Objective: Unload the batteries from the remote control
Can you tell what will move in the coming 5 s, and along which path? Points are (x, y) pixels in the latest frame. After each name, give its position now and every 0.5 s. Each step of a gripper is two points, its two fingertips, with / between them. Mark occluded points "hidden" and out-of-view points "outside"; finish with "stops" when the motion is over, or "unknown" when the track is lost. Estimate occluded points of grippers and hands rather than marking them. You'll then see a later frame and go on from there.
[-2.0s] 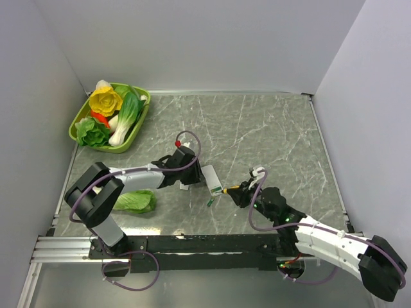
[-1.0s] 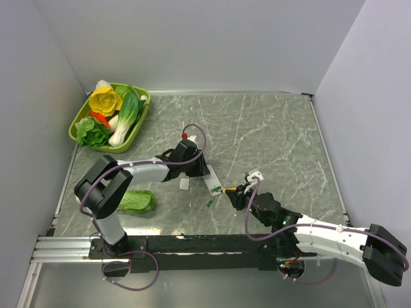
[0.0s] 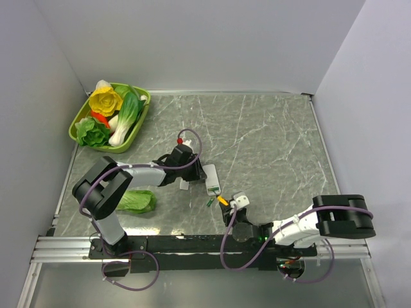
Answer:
small green battery: (214, 189) (213, 189) (213, 188) (207, 187) (204, 185) stops
yellow-handled screwdriver: (223, 201) (224, 201) (224, 201) (220, 198) (218, 196) (217, 195) (213, 194) (213, 192) (219, 188) (218, 186) (215, 188)
robot's left gripper: (201, 177)/(206, 176) (202, 177)/(206, 176) (203, 177)/(207, 176) (203, 177)/(207, 177) (202, 178)/(207, 177) (200, 178)/(205, 177) (194, 174)/(199, 173) (188, 168)/(194, 166) (188, 170)/(195, 168) (183, 169)/(190, 167) (181, 168)/(189, 166)
robot's right gripper: (220, 202)/(224, 201) (223, 203)/(227, 202) (221, 202)/(224, 200) (217, 199)/(220, 197) (215, 197)/(218, 195) (215, 197)/(218, 194) (210, 195)/(214, 192) (208, 194)/(211, 192) (217, 189)/(220, 187) (216, 187)/(220, 186) (212, 191)/(215, 189)

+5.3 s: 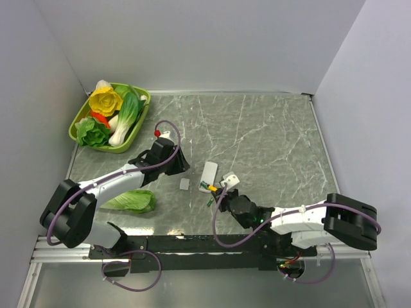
white remote control: (208, 177) (206, 176) (207, 177) (207, 177) (207, 177) (209, 179) (216, 178) (222, 170) (218, 171) (214, 171) (212, 173)
small green battery: (204, 185) (207, 186) (209, 186) (209, 186) (209, 186) (210, 188) (217, 188) (220, 185) (207, 192) (192, 194) (188, 192)
yellow-handled screwdriver: (215, 189) (212, 190) (227, 186) (236, 189) (236, 191) (234, 192) (229, 193) (228, 189) (228, 187) (228, 186) (232, 186)
robot's left gripper: (181, 168)/(189, 166) (181, 169)/(191, 167) (195, 164)/(211, 162) (196, 168)/(213, 165) (196, 168)/(210, 166) (200, 169)/(212, 167) (210, 168)/(218, 165) (216, 158)/(222, 156) (212, 160)/(218, 157) (202, 160)/(212, 156) (204, 165)/(215, 162)
robot's right gripper: (212, 191)/(216, 189) (208, 192)/(211, 190) (224, 188)/(228, 186) (235, 192)/(239, 191) (234, 193)/(238, 192) (231, 195)/(235, 194) (226, 196)/(230, 195) (225, 192)/(229, 190) (226, 189)/(230, 187) (225, 188)/(228, 186) (231, 190)/(234, 188)

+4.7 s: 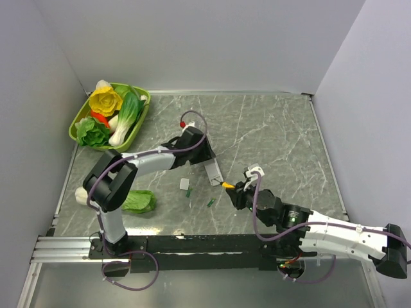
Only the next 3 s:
yellow-handled screwdriver: (229, 185) (235, 187) (240, 185) (238, 186) (238, 188) stops
robot's left gripper: (203, 159)/(214, 156) (204, 165)/(215, 163) (199, 155)/(219, 151) (182, 159)/(203, 156) (180, 159)/(201, 157) (184, 160)/(200, 163) (172, 165)/(185, 171)
robot's right gripper: (227, 189)/(230, 187) (233, 189)/(237, 188) (238, 187)/(242, 186) (235, 180)/(239, 180) (234, 193)/(243, 193) (232, 181)/(252, 179) (240, 184)/(258, 179)

